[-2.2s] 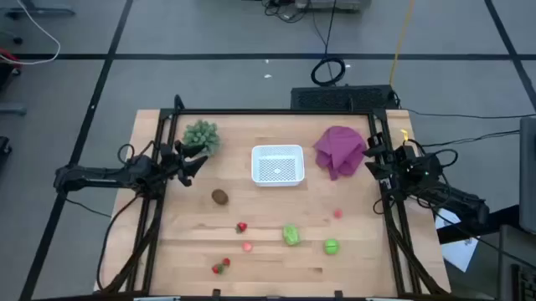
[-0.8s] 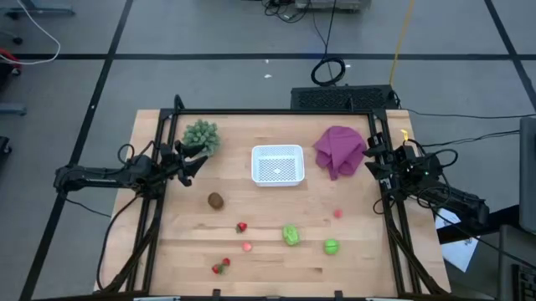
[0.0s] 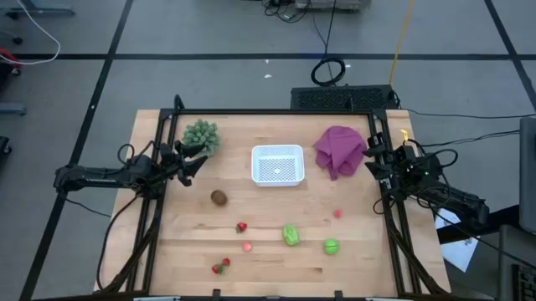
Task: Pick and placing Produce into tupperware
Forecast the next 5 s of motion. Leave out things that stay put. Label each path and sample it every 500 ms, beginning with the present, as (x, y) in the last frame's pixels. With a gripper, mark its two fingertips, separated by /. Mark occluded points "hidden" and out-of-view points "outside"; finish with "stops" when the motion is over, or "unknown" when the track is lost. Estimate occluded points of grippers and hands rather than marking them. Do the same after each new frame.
robot's left gripper: (206, 146)/(209, 157) (206, 146)/(209, 157) (208, 146)/(210, 157) (215, 113)/(226, 126) (209, 131)/(221, 140) (199, 170)/(214, 173) (204, 190)/(219, 189) (211, 186)/(225, 186) (207, 196)/(222, 198) (208, 191)/(223, 194) (202, 196)/(221, 199)
robot's right gripper: (361, 164)/(359, 155) (361, 164)/(359, 155) (368, 163)/(365, 154) (371, 157)/(369, 147) (364, 156)/(361, 147) (364, 161)/(360, 152) (364, 161)/(360, 152) (365, 166)/(360, 157) (365, 166)/(360, 157) (365, 170)/(360, 161) (365, 172)/(360, 163)

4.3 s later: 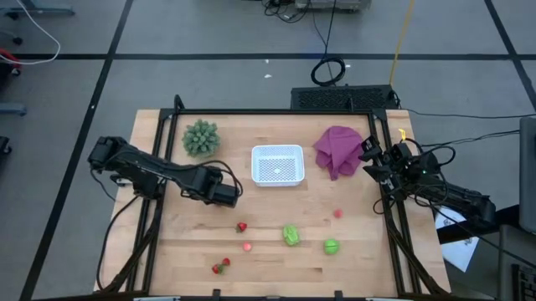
robot's left gripper: (207, 194)/(222, 197) (206, 191)/(222, 195) (211, 201)/(231, 201) (212, 203)/(232, 199) (213, 201)/(232, 196) (210, 202)/(229, 197) (211, 196)/(230, 194) stops
robot's right gripper: (365, 166)/(360, 157) (365, 171)/(360, 162) (365, 172)/(360, 162) (366, 177)/(361, 167) stops

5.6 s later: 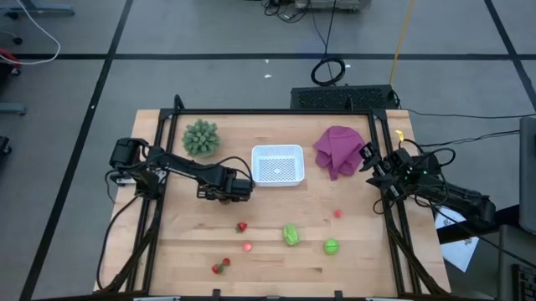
robot's left gripper: (219, 195)/(232, 196) (221, 197)/(235, 198) (243, 182)/(256, 185) (266, 148)/(278, 153) (268, 154)/(279, 159) (263, 156)/(274, 163) (265, 160)/(276, 167) (265, 161)/(276, 168) (265, 161)/(276, 167) stops

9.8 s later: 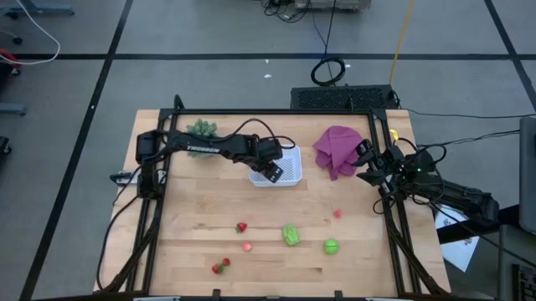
robot's left gripper: (262, 162)/(272, 170) (263, 165)/(273, 173) (263, 166)/(273, 174) (265, 163)/(277, 173) (274, 160)/(287, 171) (256, 176)/(269, 192) (241, 207)/(255, 222) (236, 215)/(248, 231) (239, 217)/(250, 232) (234, 216)/(245, 231) (234, 217)/(246, 231)

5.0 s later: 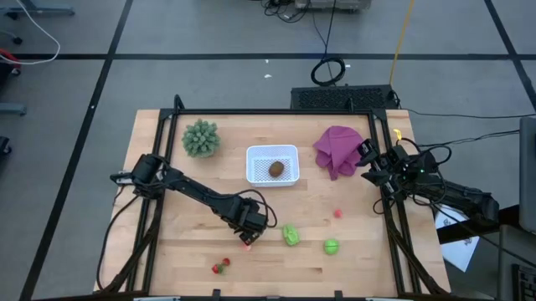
robot's left gripper: (234, 217)/(246, 231) (236, 219)/(244, 229) (238, 219)/(244, 226) (238, 219)/(244, 226) (242, 210)/(248, 217) (255, 173)/(261, 180) (260, 158)/(266, 164) stops

